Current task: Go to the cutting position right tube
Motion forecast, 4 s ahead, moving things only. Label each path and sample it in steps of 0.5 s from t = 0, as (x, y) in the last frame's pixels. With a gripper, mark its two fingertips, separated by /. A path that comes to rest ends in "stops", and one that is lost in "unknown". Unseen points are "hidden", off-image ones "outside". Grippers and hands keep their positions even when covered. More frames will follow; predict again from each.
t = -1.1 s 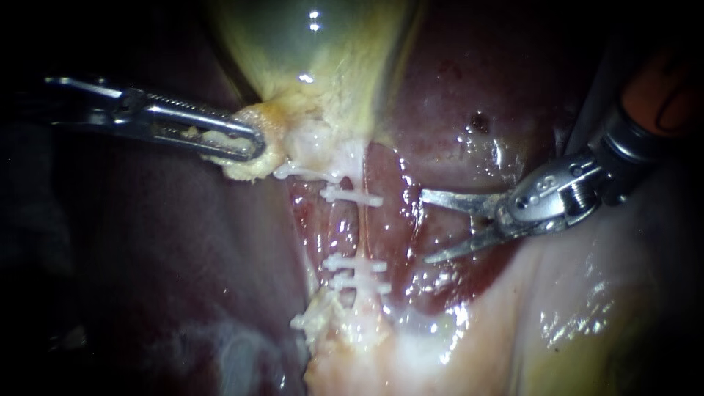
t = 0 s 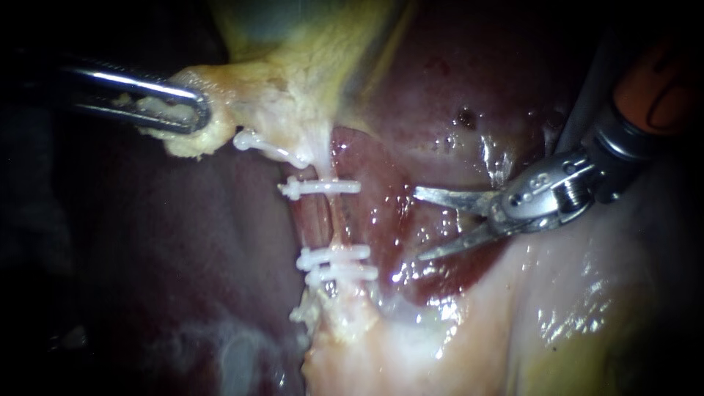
thin tube with white clips: (334, 218) (335, 219) (335, 219) (335, 219) (336, 220) (337, 220) (337, 221) (316, 234) (311, 235)
right gripper: (415, 191)/(418, 257) (385, 179)/(377, 241) (357, 181)/(345, 242) (335, 189)/(321, 243) (315, 197)/(299, 244) (301, 202)/(284, 246) (298, 202)/(280, 251) (262, 225)/(255, 279) (256, 228)/(251, 283)

